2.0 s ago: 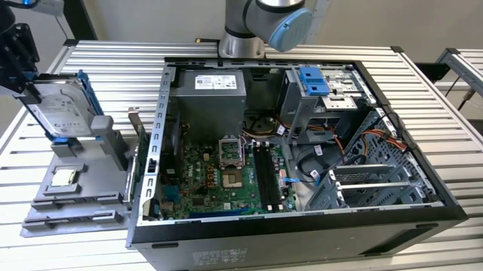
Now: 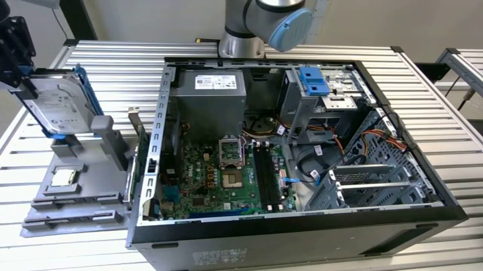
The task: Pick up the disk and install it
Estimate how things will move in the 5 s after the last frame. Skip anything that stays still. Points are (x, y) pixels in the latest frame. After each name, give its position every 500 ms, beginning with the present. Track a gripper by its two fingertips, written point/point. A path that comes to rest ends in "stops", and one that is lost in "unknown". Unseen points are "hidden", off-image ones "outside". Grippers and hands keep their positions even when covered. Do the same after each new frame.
hard disk in blue caddy: (61, 103) (60, 102) (59, 101) (58, 99) (57, 98) (55, 96) (54, 94) (53, 92) (51, 90) (48, 86) (45, 79)
gripper: (32, 94)/(32, 94) (31, 93)/(31, 93) (30, 91)/(30, 91) (29, 90)/(29, 90) (27, 88)/(27, 88) (26, 87)/(26, 87) (25, 86)/(25, 86) (24, 84)/(24, 84) (21, 80)/(21, 80) (18, 75)/(18, 75) (12, 68)/(12, 68)

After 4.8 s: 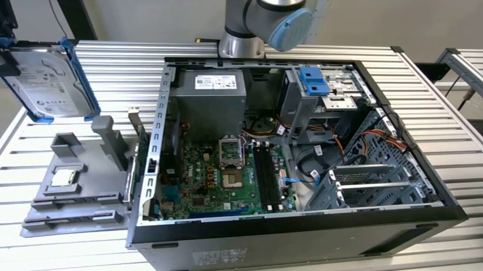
hard disk in blue caddy: (47, 83) (43, 74) (38, 63) (33, 53) (27, 44) (22, 35) (17, 27) (12, 19) (9, 13) (6, 9) (5, 7)
gripper: (15, 71)/(15, 71) (8, 63)/(8, 63) outside outside outside outside outside outside outside outside outside

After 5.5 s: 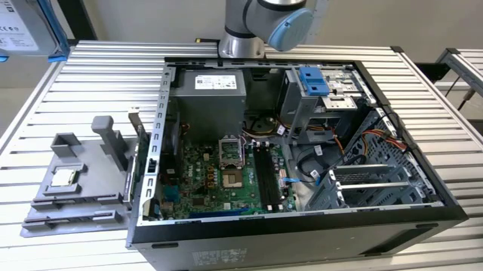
hard disk in blue caddy: (4, 5) (11, 5) (25, 6) (41, 6) (53, 6) (65, 7) (73, 7) (73, 7) (73, 7) (77, 7) (86, 7)

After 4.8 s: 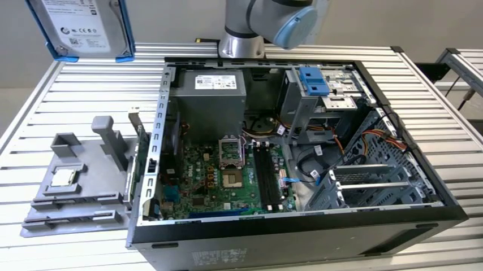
hard disk in blue caddy: (79, 7) (97, 7) (115, 8) (132, 9) (146, 11) (163, 12) (178, 13) (190, 15) (201, 16) (213, 17) (226, 19)

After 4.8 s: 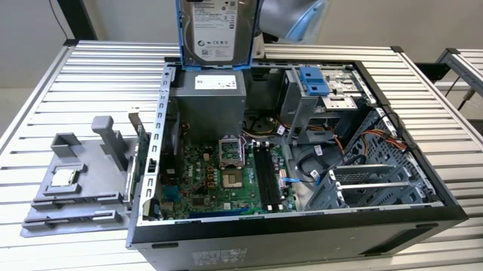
hard disk in blue caddy: (220, 18) (234, 21) (249, 25) (264, 28) (274, 31) (284, 34) (292, 37) stops
gripper: outside outside (225, 3)/(225, 3) (240, 8)/(240, 8) (253, 12)/(253, 12) (264, 16)/(264, 16) (272, 18)/(272, 18) stops

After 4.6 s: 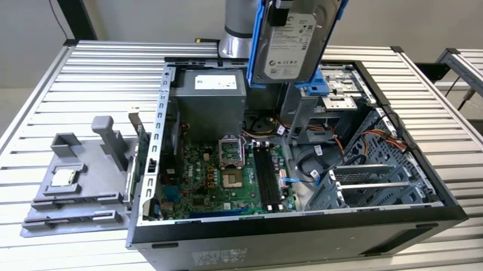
hard disk in blue caddy: (294, 39) (294, 40) (294, 42) (294, 43) (296, 45) (299, 47) (303, 48) (306, 50) (311, 53) (314, 55) (315, 56)
gripper: (274, 20)/(274, 20) (274, 21)/(274, 21) (274, 22)/(274, 22) (274, 24)/(274, 24) (274, 26)/(274, 26) (275, 29)/(275, 29) (278, 31)/(278, 31) (284, 32)/(284, 32) (289, 34)/(289, 34) (293, 37)/(293, 37) (294, 37)/(294, 37)

